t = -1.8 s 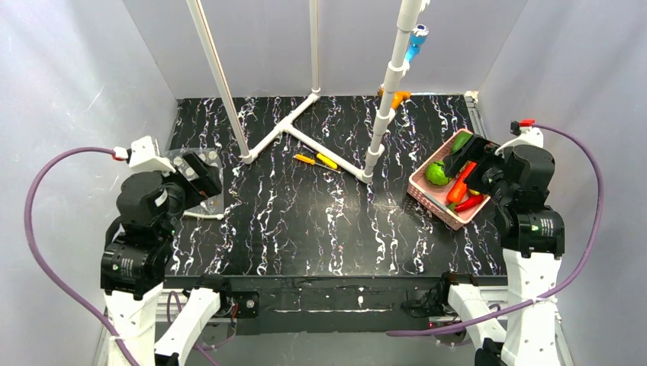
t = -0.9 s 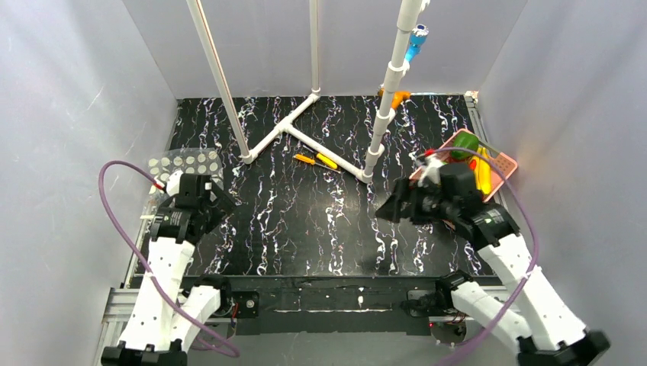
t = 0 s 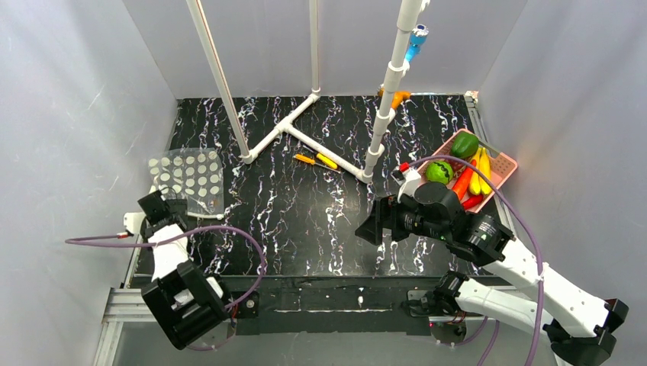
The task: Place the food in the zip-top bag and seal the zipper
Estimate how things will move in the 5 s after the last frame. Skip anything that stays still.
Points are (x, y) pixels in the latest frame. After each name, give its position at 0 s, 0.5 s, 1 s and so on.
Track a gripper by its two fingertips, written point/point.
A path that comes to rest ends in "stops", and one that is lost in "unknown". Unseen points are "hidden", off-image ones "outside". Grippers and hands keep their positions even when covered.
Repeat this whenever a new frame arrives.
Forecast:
clear polka-dot zip-top bag: (187, 182) (187, 182) (191, 182) (175, 183) (264, 191) (303, 200) (318, 207) (321, 210) (319, 212) (317, 214) (313, 214)
robot's left gripper: (179, 236)/(180, 210) (183, 210)/(182, 203) (186, 207)/(186, 207) (187, 203)/(187, 203) (224, 178)/(224, 178) (302, 205)/(302, 205) (329, 214)/(329, 214) (337, 221)/(337, 221) (337, 223)/(337, 223) (335, 225)/(335, 225) (333, 227)/(333, 227)
robot's right gripper: (356, 231)/(379, 223) (358, 230)/(382, 223) (368, 227)/(398, 224) (361, 230)/(390, 223) (331, 228)/(355, 214) (335, 219)/(356, 212) (339, 202)/(361, 207) (338, 195)/(366, 201) (337, 196)/(358, 199) (327, 208)/(353, 210) (324, 201)/(352, 203)

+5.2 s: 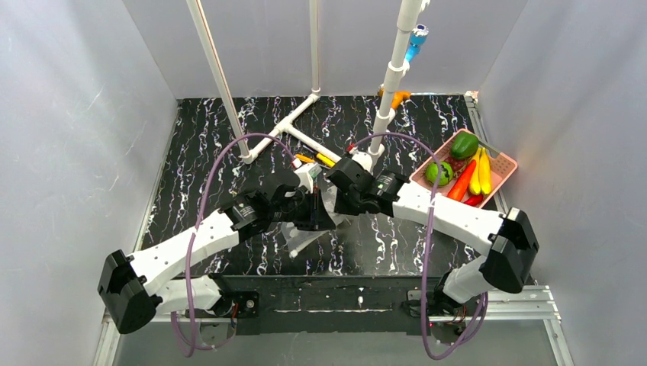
clear polka-dot zip-top bag: (310, 214) (300, 222) (301, 224) (302, 224) (304, 223) (309, 222) (305, 220) (304, 221) (307, 221) (306, 225) (305, 218)
robot's left gripper: (334, 225)/(335, 225) (314, 220)/(326, 223) (317, 232)/(326, 234) (317, 230)/(329, 233) (320, 232)/(330, 235) (317, 232)/(330, 235) (311, 230)/(328, 235) (318, 234)/(329, 237) (318, 236)/(330, 238) (319, 233)/(330, 236) (313, 228)/(313, 228)
robot's right gripper: (336, 207)/(341, 208) (321, 200)/(322, 199) (316, 199)/(316, 199) (317, 198)/(317, 198) (317, 198)/(317, 198) (320, 199)/(320, 199) (320, 198)/(320, 198) (320, 198)/(320, 198) (321, 198)/(321, 198) (319, 204)/(320, 204) (311, 208)/(338, 208)

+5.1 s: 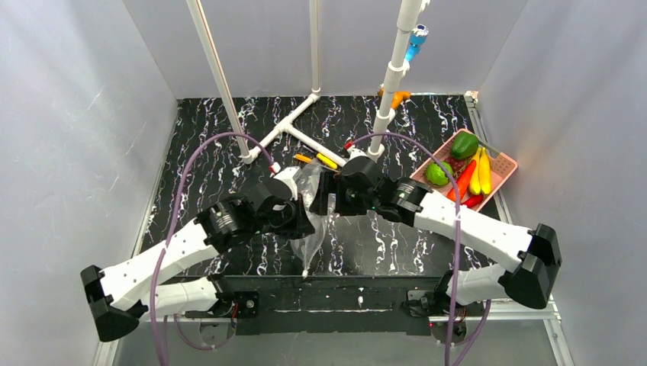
clear polka-dot zip-top bag: (304, 215) (311, 215) (308, 214) (305, 213) (288, 219) (282, 221) (285, 223) (291, 225) (288, 221) (283, 210) (280, 207)
robot's left gripper: (313, 228)/(313, 228) (305, 227)/(305, 227) (305, 226)/(305, 226) (303, 224)/(303, 224) (291, 228)/(291, 228) (288, 225)/(293, 225) (286, 221)/(286, 221) (281, 226)/(281, 226) (297, 205)/(297, 205) (296, 199)/(296, 199) (295, 205)/(295, 205)
robot's right gripper: (311, 208)/(338, 208) (311, 224)/(337, 217) (304, 219)/(334, 214) (316, 218)/(335, 215) (311, 218)/(311, 218) (301, 224)/(301, 224) (318, 213)/(318, 213) (332, 212)/(332, 212) (316, 211)/(335, 205) (380, 198)/(410, 196) (422, 176)/(448, 193)

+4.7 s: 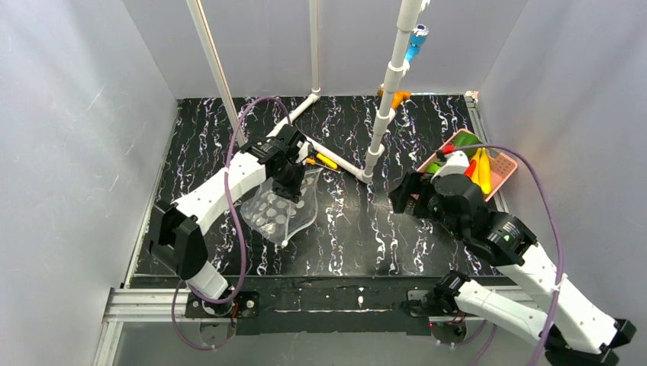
small green toy watermelon: (439, 173) (439, 173) (439, 173) (439, 173) (439, 174) (438, 178) (439, 179) (434, 185) (378, 219) (321, 213) (307, 215)
robot's right gripper: (390, 193)/(420, 194) (423, 175)/(448, 192) (436, 160)/(460, 178) (432, 166)/(454, 183) (432, 167)/(451, 181) (430, 169)/(449, 183) (433, 169)/(453, 183) (418, 180)/(439, 191) (360, 226)/(380, 224) (318, 222)/(335, 217) (300, 217)/(314, 212)

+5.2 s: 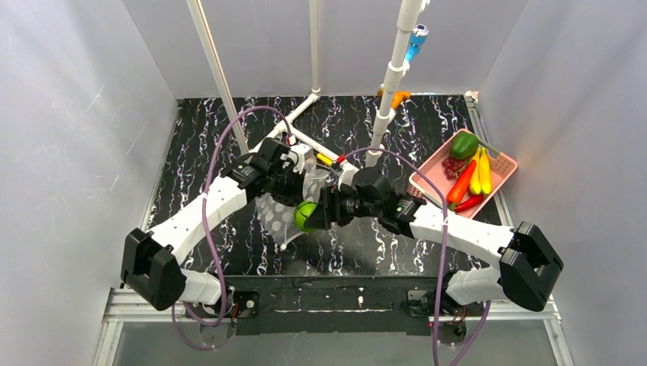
clear polka-dot zip-top bag: (289, 207) (298, 208) (306, 210) (305, 213) (306, 213) (312, 210) (309, 204) (302, 197) (296, 198) (292, 198) (291, 198)
small green toy watermelon: (308, 216) (323, 208) (326, 186) (321, 212) (320, 216) (306, 222) (296, 223) (295, 212) (291, 209) (287, 209) (286, 209)
robot's left gripper: (304, 202)/(304, 202) (315, 204)/(315, 204) (319, 212)/(319, 212) (316, 210)/(316, 210) (316, 210)/(316, 210) (320, 200)/(320, 200) (313, 202)/(313, 202) (299, 193)/(299, 193) (295, 193)/(295, 193) stops
robot's right gripper: (305, 222)/(319, 217) (317, 211)/(336, 211) (315, 192)/(335, 194) (318, 208)/(344, 207) (330, 207)/(355, 201) (348, 211)/(369, 206) (333, 200)/(345, 197) (376, 179)/(403, 179) (431, 181)/(457, 196) (450, 179)/(470, 193) (447, 192)/(463, 201)

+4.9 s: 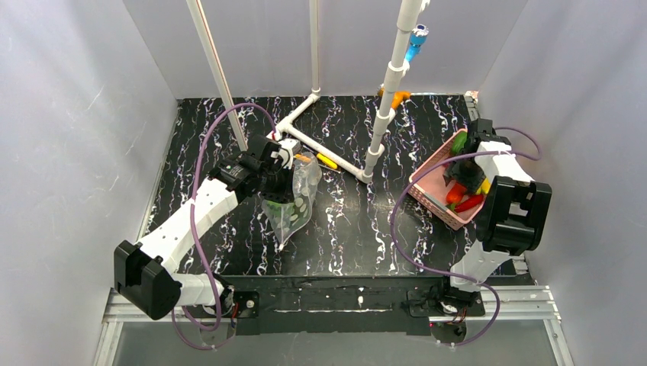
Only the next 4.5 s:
clear polka-dot zip-top bag: (291, 198) (291, 198) (291, 198) (291, 199) (292, 200) (291, 199) (288, 197) (285, 195) (286, 185) (287, 188)
small green toy watermelon: (286, 209) (286, 209) (286, 209) (286, 209) (286, 209) (283, 207) (279, 203) (274, 200) hidden hidden
orange toy carrot with green leaves: (461, 185) (462, 186) (464, 169) (432, 191) (382, 238) (353, 239) (334, 223) (316, 207) (303, 192) (307, 200)
robot's right gripper: (448, 184)/(464, 194) (449, 201)/(459, 207) (451, 176)/(462, 183) (418, 201)/(427, 207) (373, 260)/(381, 262) (315, 249)/(324, 251) (308, 237)/(318, 241) (304, 210)/(312, 217) (292, 191)/(302, 195) (306, 212)/(316, 213)

